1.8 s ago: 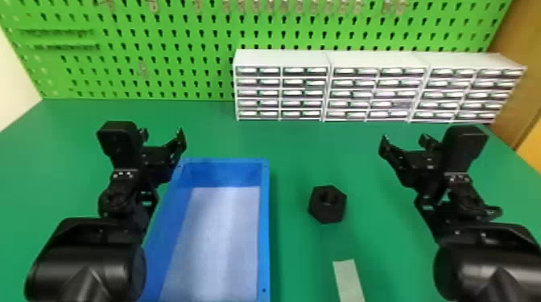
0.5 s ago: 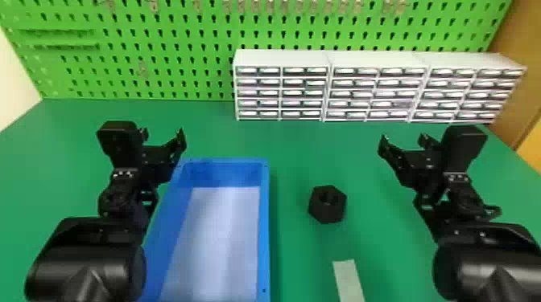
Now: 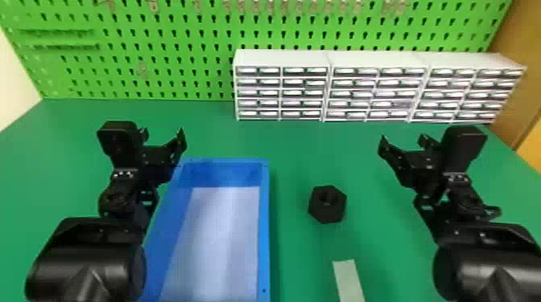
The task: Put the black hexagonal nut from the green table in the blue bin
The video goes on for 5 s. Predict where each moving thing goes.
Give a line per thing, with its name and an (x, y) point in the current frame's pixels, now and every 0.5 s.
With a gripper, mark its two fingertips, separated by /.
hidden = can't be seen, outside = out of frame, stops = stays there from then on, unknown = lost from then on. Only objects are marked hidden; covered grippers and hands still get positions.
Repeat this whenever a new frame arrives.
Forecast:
robot's right gripper: (384, 136)/(418, 136) (384, 136)/(418, 136) (384, 136)/(418, 135) (383, 135)/(417, 135) (384, 136)/(418, 135) (384, 136)/(418, 136) (381, 139)/(414, 138) (352, 137)/(384, 131) (344, 147)/(371, 135) (338, 164)/(362, 150) (333, 180)/(356, 167)

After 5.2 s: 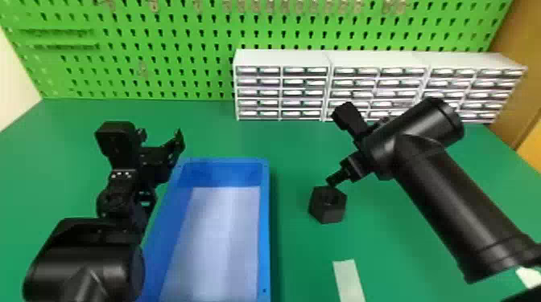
black hexagonal nut: (327, 204) (327, 204) (327, 204) (327, 203) (326, 199) (326, 188) (320, 154) (293, 132) (250, 144) (225, 163) (219, 179)
robot's right gripper: (329, 183)/(352, 169) (325, 194)/(347, 180) (324, 198)/(345, 184) (328, 200)/(339, 193) (330, 198)/(336, 193) (332, 182)/(336, 179) (325, 148)/(329, 145) (296, 126)/(300, 121) (249, 132)/(253, 127) (222, 164)/(225, 158) (211, 189)/(214, 182)

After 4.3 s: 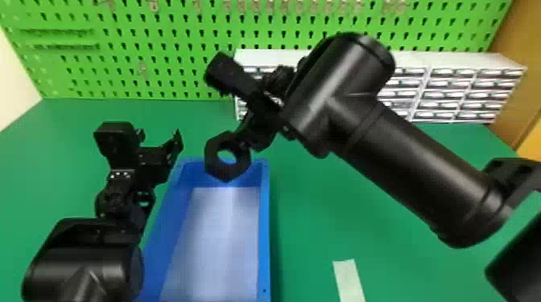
black hexagonal nut: (227, 156) (221, 173) (215, 189) (210, 203) stops
robot's right gripper: (229, 149)/(232, 143) (214, 180)/(217, 174) (209, 198)/(212, 191) (209, 206)/(219, 183) (210, 209)/(224, 177) (212, 194)/(229, 165) (228, 159)/(249, 136) (251, 129)/(275, 112) (284, 110)/(310, 98) (319, 110)/(348, 103) (342, 120)/(374, 117)

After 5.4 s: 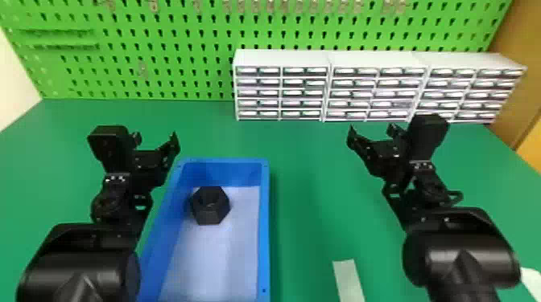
robot's left gripper: (139, 133)/(171, 133) (143, 134)/(175, 134) (146, 137)/(178, 137) (147, 137)/(179, 137) (146, 135)/(178, 136) (147, 134)/(179, 134) (152, 137)/(184, 138) stops
robot's right gripper: (353, 127)/(388, 125) (360, 135)/(395, 134) (360, 139)/(396, 138) (361, 140)/(396, 139) stops

